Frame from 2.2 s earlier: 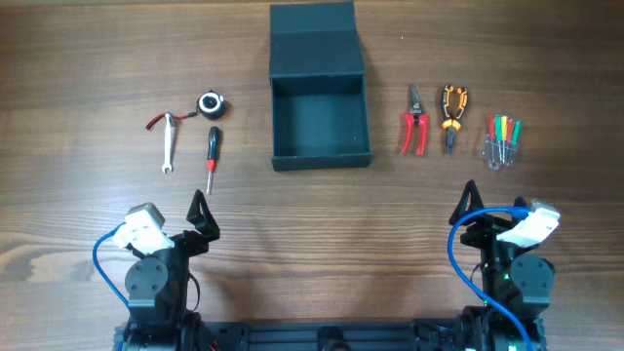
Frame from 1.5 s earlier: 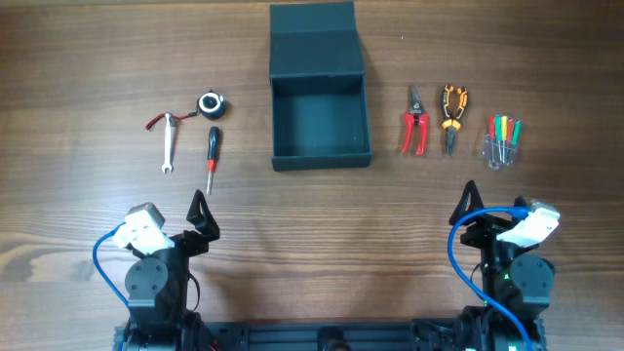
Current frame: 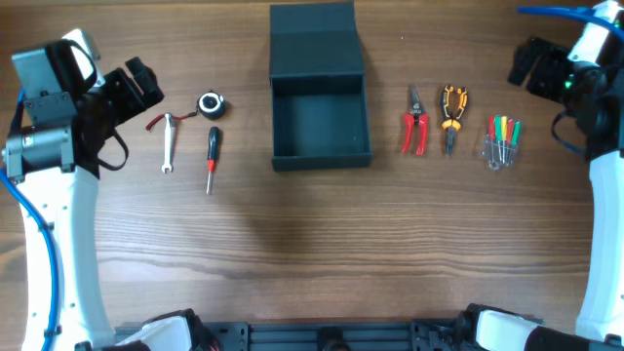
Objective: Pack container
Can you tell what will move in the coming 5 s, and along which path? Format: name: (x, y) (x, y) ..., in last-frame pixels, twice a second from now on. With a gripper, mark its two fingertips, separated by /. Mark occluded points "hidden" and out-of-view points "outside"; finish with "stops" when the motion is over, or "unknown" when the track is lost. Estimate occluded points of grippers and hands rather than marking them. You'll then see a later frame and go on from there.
pack of colourful mini screwdrivers: (501, 141) (501, 141) (501, 141) (501, 141) (500, 142) (501, 144) (502, 144) (504, 145) (507, 137) (477, 83) (405, 35)
robot's left gripper: (104, 100)/(152, 75) (86, 108)/(134, 79) stops
robot's right gripper: (519, 51)/(574, 69) (524, 37)/(581, 46) (505, 106)/(550, 121) (489, 121)/(530, 136) (482, 131)/(521, 148) (484, 140)/(521, 155) (487, 138)/(527, 147) (491, 138)/(521, 151) (491, 141)/(519, 153) (485, 75)/(518, 83) (353, 63)/(387, 46)

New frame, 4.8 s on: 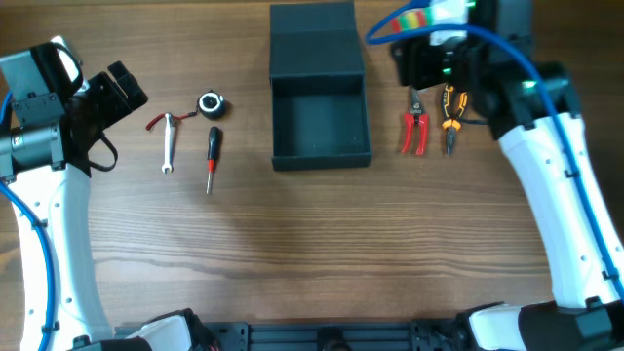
pack of colourful mini screwdrivers: (429, 20) (368, 58) (307, 96) (306, 103) (310, 107) (313, 111) (312, 113) stops
robot's right gripper: (396, 49)/(433, 38) (320, 108)/(345, 87) (291, 113)/(305, 86) (296, 107)/(307, 77) (304, 115)/(315, 87) (303, 124)/(312, 96) (305, 122)/(315, 93) (304, 118)/(316, 89) (300, 123)/(321, 83) (436, 33)/(493, 26) (439, 103)/(477, 113)

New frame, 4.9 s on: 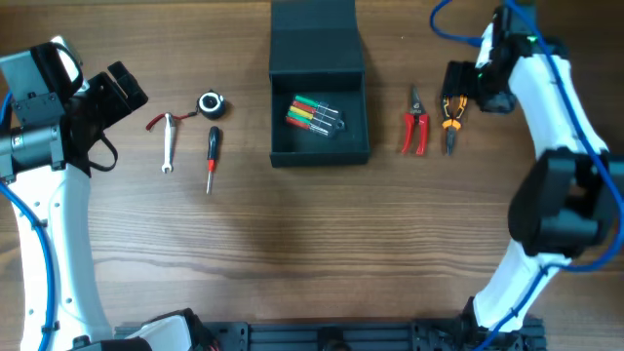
robot's right gripper: (445, 91)/(487, 101) (430, 117)/(465, 127) (431, 108)/(466, 118) (442, 107)/(475, 118) (452, 106)/(484, 119) (462, 98)/(490, 111) (454, 101)/(481, 111) (453, 108)/(477, 115) (457, 122)/(485, 127) (464, 112)/(470, 113) (463, 112)/(467, 113)

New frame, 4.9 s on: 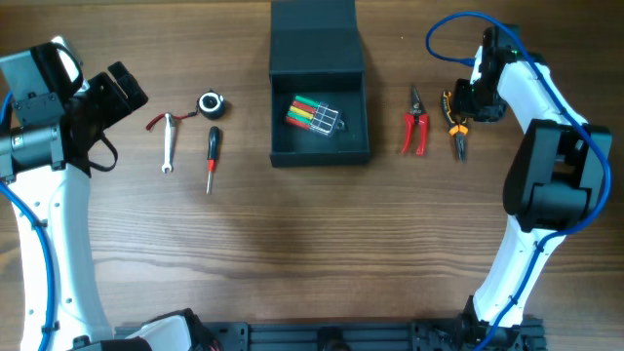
orange and black pliers: (456, 123) (465, 103) (375, 74) (330, 127) (320, 137) stops
robot's right gripper: (463, 112)/(467, 113) (471, 93)/(475, 94) (383, 57)/(388, 55) (314, 98)/(316, 94) (308, 117)/(311, 111) (316, 88)/(337, 60) (412, 85)/(450, 91) (411, 127)/(439, 133) (421, 126)/(445, 132) (423, 138)/(441, 142) (432, 140)/(450, 142)

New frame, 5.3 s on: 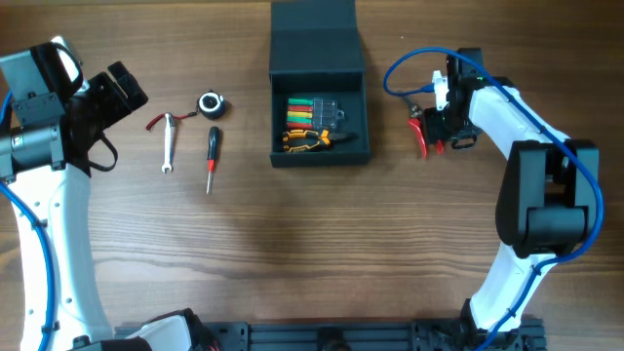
red-handled snips: (422, 125) (427, 124) (397, 63) (326, 104) (317, 119) (322, 131) stops
robot's left gripper: (86, 109)/(133, 81) (86, 109)/(133, 81) (86, 109)/(133, 81) (86, 109)/(133, 81) (86, 109)/(133, 81) (86, 109)/(133, 81) (86, 109)/(133, 81) (105, 105)/(145, 72) (146, 110)/(185, 78) (175, 137)/(218, 120) (166, 78)/(205, 80)
robot's right gripper: (430, 136)/(452, 132) (439, 135)/(441, 135) (422, 92)/(424, 91) (330, 98)/(331, 95) (340, 113)/(340, 110) (338, 120)/(339, 107) (353, 88)/(371, 64) (499, 36)/(543, 54) (503, 42)/(548, 62) (505, 42)/(551, 62) (503, 50)/(548, 70)

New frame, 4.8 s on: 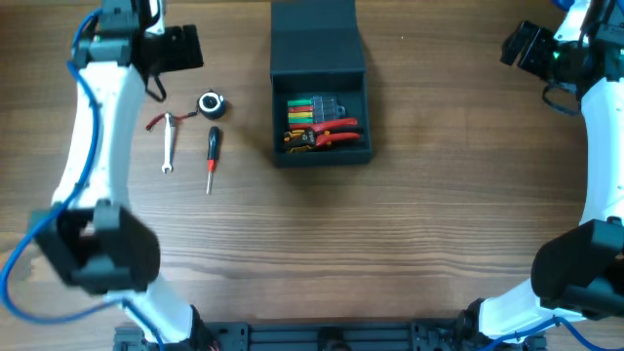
robot's left gripper: (145, 58)/(195, 51) (191, 92)/(231, 98) (194, 100)/(235, 104) (181, 100)/(223, 101) (189, 109)/(228, 110) (198, 109)/(228, 111) (205, 106)/(219, 107) (205, 109)/(220, 110) (222, 74)/(240, 74) (325, 91)/(343, 89) (341, 98)/(358, 97)
robot's right gripper: (505, 44)/(550, 65) (501, 56)/(546, 77) stops

